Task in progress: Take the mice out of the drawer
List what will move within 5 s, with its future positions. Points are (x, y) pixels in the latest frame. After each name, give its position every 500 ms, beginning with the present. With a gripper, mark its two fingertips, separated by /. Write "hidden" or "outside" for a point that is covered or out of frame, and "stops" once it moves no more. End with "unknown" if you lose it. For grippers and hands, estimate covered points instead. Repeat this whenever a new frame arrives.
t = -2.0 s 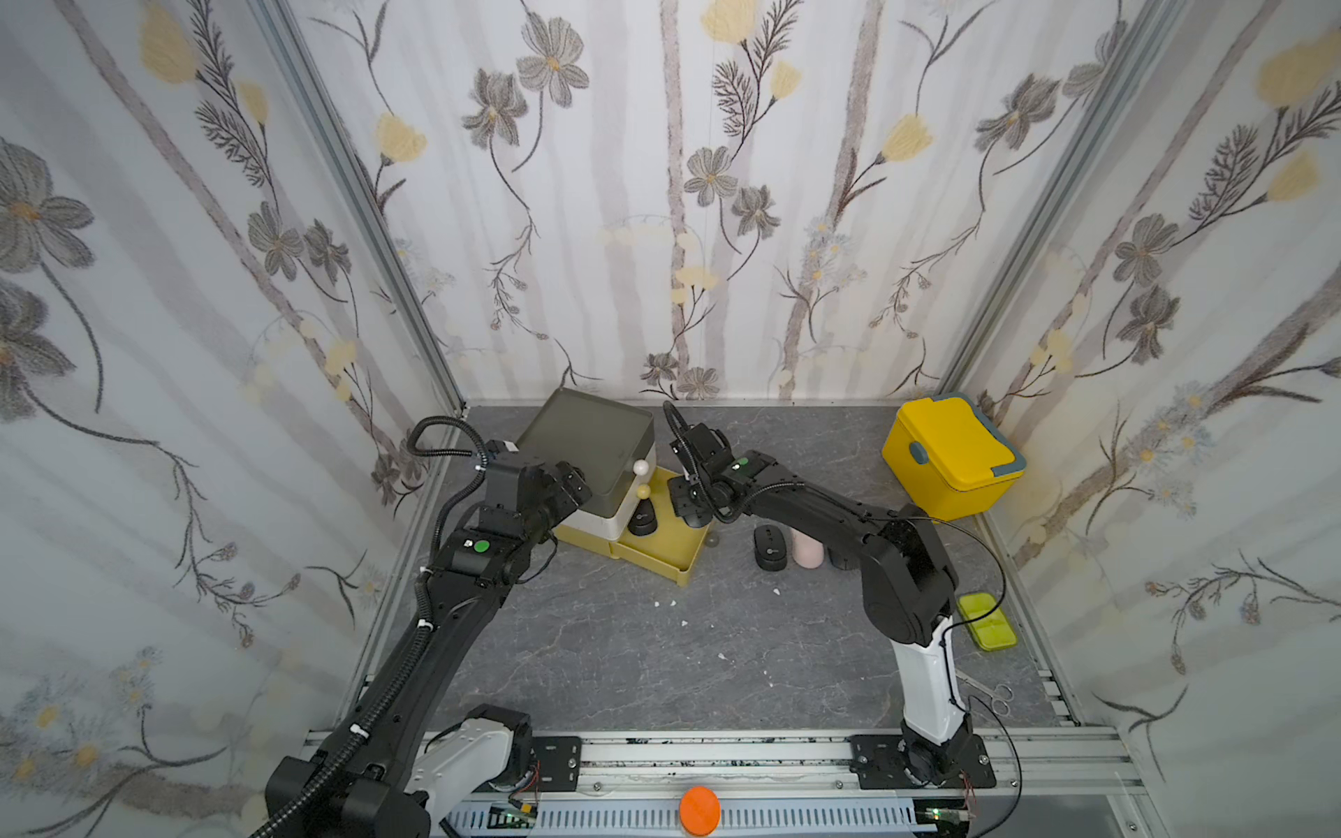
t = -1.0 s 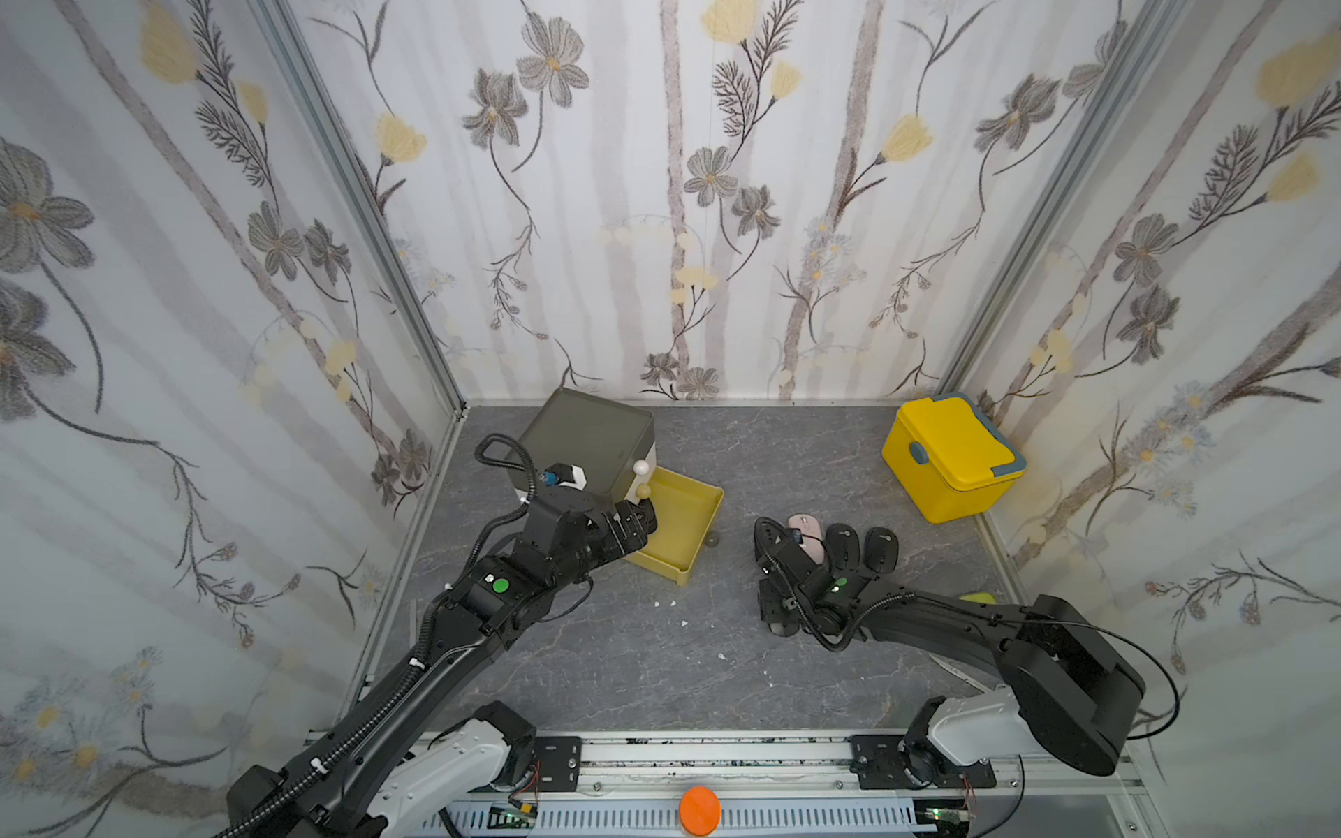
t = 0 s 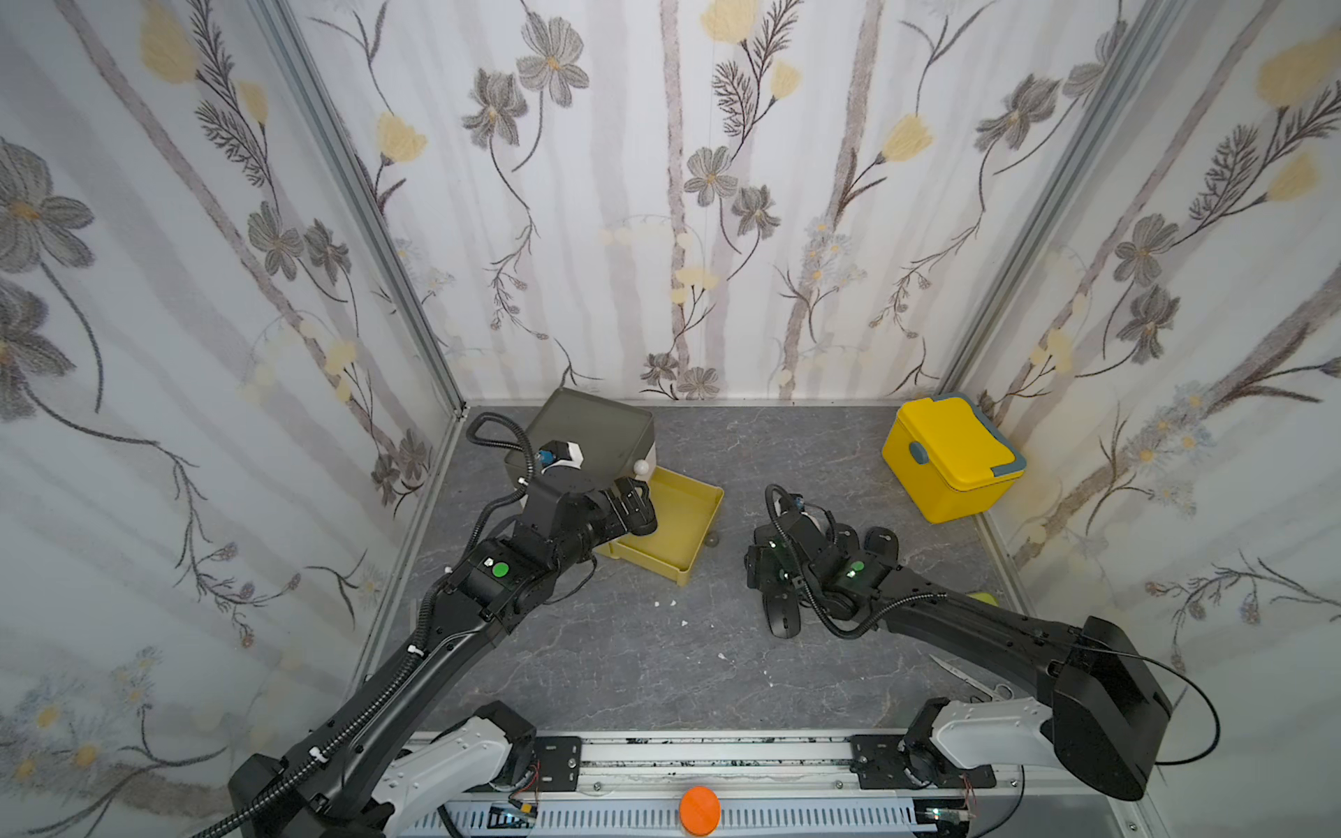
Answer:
left gripper: (650, 513)/(637, 482) (621, 509)/(607, 476) (606, 509)/(591, 478) (605, 507)/(591, 476) stops
right gripper: (750, 553)/(754, 585) (695, 529)/(703, 557) (658, 520)/(670, 547) (649, 517)/(662, 544) (640, 515)/(654, 540) (646, 512)/(660, 537) (653, 507)/(666, 533) (640, 504)/(654, 532) (643, 503)/(654, 530) (646, 500)/(655, 525) (653, 495)/(664, 522)

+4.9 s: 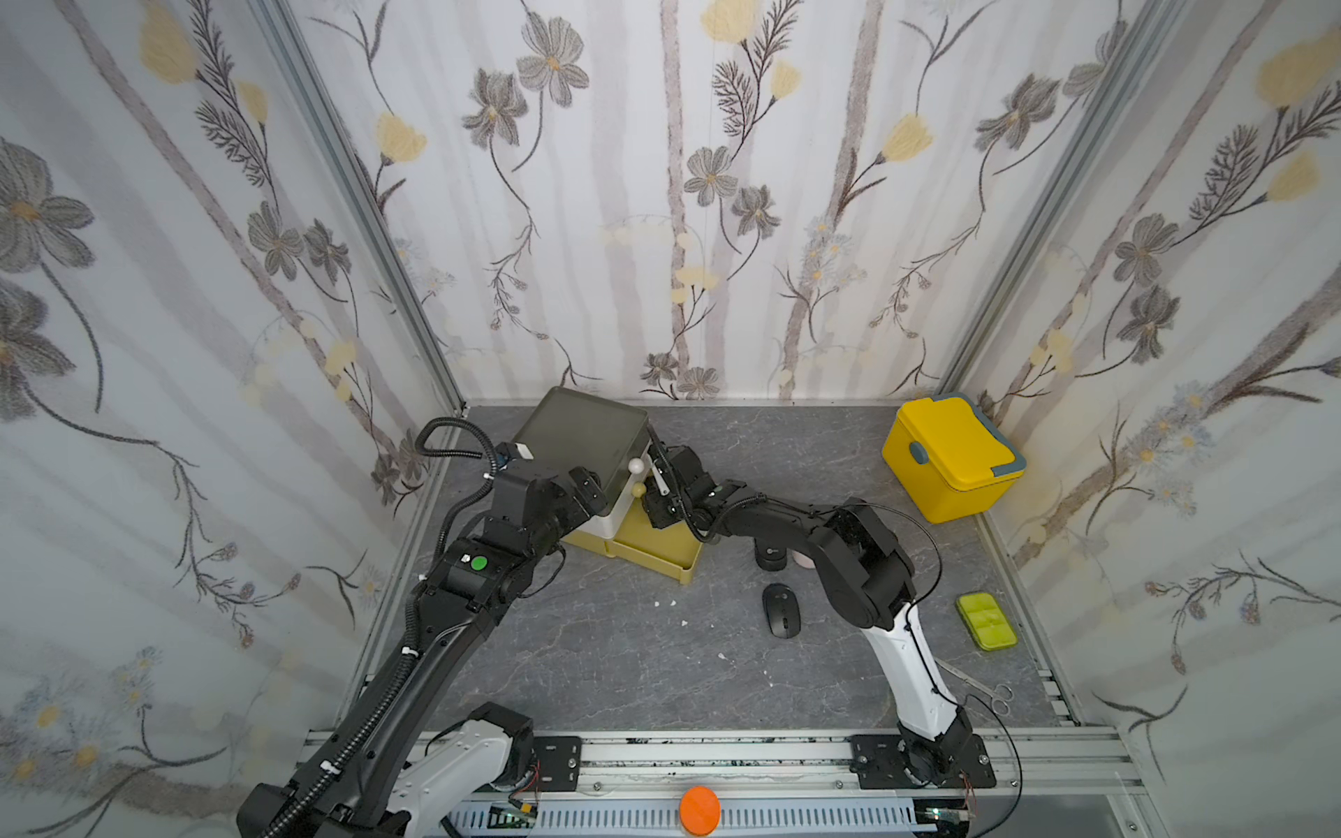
black computer mouse: (658, 505) (688, 498) (753, 516) (807, 580) (821, 605) stops
yellow drawer: (658, 524) (658, 524) (658, 524) (658, 524) (658, 524) (658, 524) (658, 524) (658, 524) (641, 520) (628, 515) (623, 513)
left gripper: (601, 499)/(589, 469) (608, 499)/(595, 468) (651, 513)/(643, 484) (679, 533)/(678, 499) (685, 538)/(685, 503) (665, 520)/(661, 485) (614, 484)/(599, 450) (593, 494)/(578, 465) (599, 497)/(587, 469) stops
right gripper: (647, 497)/(658, 524) (676, 487)/(689, 517) (742, 504)/(752, 533) (796, 567)/(803, 597) (812, 591)/(817, 621) (788, 576)/(795, 603) (725, 534)/(740, 555) (691, 543)/(706, 559) (666, 526)/(679, 543) (665, 506)/(679, 524) (684, 505)/(697, 522)

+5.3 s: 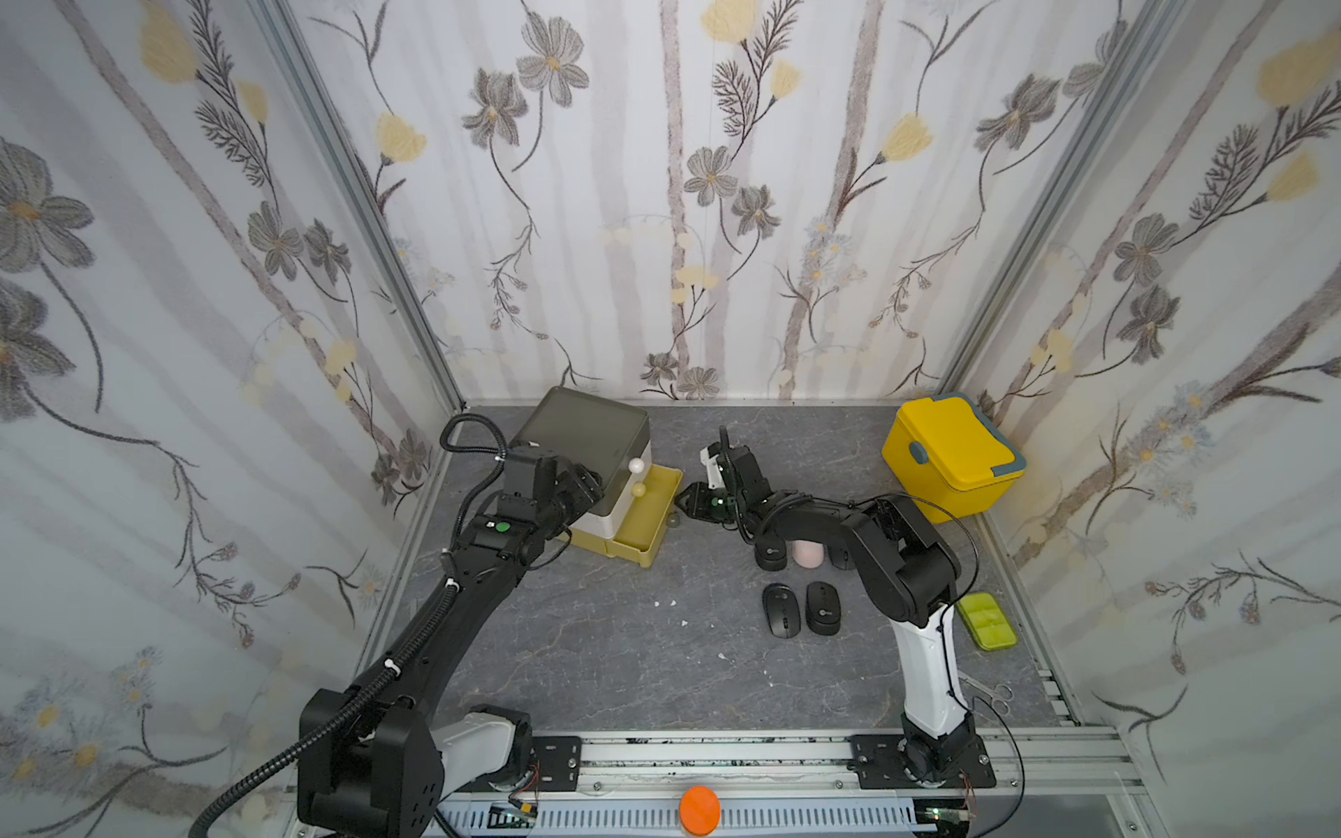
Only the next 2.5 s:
yellow drawer: (620, 511) (589, 499) stops
left gripper: (601, 497)/(589, 471) (608, 492)/(595, 467) (594, 484)/(579, 454) (562, 528)/(543, 499) (556, 545)/(537, 513) (553, 555)/(534, 522)
right gripper: (675, 499)/(687, 515) (647, 488)/(658, 505) (697, 468)/(710, 491) (805, 463)/(802, 494) (843, 504)/(843, 538) (865, 528)/(867, 564)

